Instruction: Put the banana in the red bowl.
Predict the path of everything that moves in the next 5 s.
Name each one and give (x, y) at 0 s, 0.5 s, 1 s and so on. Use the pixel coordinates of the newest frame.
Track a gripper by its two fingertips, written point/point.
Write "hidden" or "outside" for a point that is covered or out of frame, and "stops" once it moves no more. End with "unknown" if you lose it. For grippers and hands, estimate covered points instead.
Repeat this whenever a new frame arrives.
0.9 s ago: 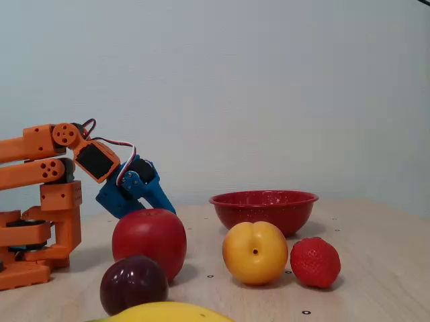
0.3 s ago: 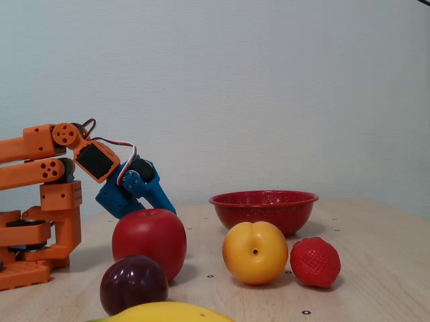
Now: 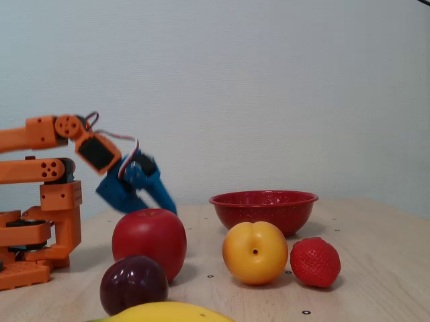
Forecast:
yellow banana: (167, 314) (167, 314) (167, 314) (167, 314) (167, 314) (167, 314) (165, 314) (162, 313) (223, 237) (264, 128) (256, 99)
dark purple plum: (134, 286) (134, 286) (134, 286) (134, 286) (134, 286) (134, 286) (134, 286) (134, 286) (150, 281) (149, 284) (147, 285)
blue gripper: (171, 227)/(178, 219) (183, 176)/(186, 169) (210, 158)/(215, 150) (203, 213)/(214, 205) (181, 273)/(227, 266) (165, 304)/(261, 300) (152, 321)/(270, 321) (145, 321)/(239, 321) (204, 261)/(272, 228) (258, 153)/(303, 131) (257, 118)/(286, 99)

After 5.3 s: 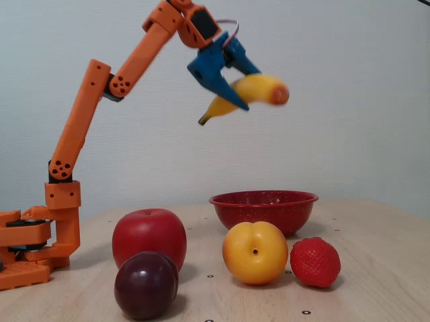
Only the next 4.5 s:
yellow banana: (246, 94) (251, 162) (251, 184) (274, 190) (283, 192) stops
blue gripper: (248, 109)/(269, 88) (249, 176)/(275, 161) (247, 199)/(274, 187) (248, 172)/(261, 165) (232, 158)/(239, 153) (206, 153)/(212, 147) (188, 179)/(193, 172) (181, 227)/(186, 220) (176, 233)/(183, 226) (177, 233)/(183, 226)

